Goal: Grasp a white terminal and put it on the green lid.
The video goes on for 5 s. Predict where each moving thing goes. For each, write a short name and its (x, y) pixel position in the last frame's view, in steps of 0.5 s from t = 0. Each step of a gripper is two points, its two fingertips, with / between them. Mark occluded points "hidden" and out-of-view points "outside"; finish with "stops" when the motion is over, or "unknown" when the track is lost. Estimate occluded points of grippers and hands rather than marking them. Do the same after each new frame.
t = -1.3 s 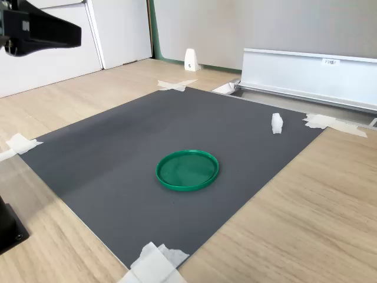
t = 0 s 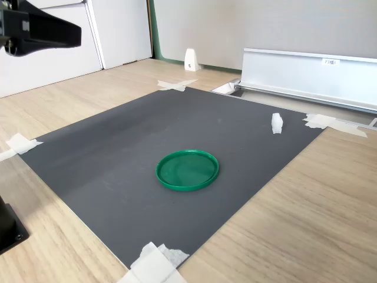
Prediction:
white terminal block: (277, 123) (277, 123) (277, 123) (277, 123) (277, 123) (277, 123) (277, 123) (277, 123) (277, 123) (277, 115) (245, 52)
black two-finger gripper: (80, 38)/(80, 35) (99, 12)/(101, 10) (127, 16)/(132, 14) (162, 9)/(180, 8) (208, 16)/(250, 10) (241, 60)/(291, 52) (255, 96)/(300, 91) (257, 116)/(300, 112) (255, 132)/(296, 130) (266, 127)/(288, 126) (238, 66)/(252, 64)

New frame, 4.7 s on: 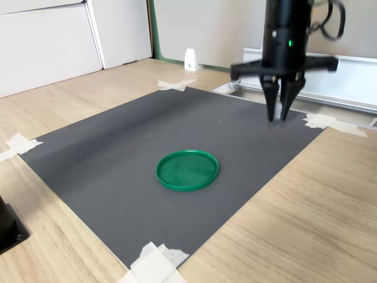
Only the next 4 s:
white terminal block: (277, 109) (223, 15) (192, 81) (169, 136) (177, 152) (176, 162) (173, 165) stops
black two-finger gripper: (271, 121)/(283, 120) (216, 29)/(232, 26) (186, 95)/(201, 93) (162, 150)/(179, 149) (167, 164)/(193, 162) (174, 107)/(207, 101) outside outside (84, 16)/(84, 14)

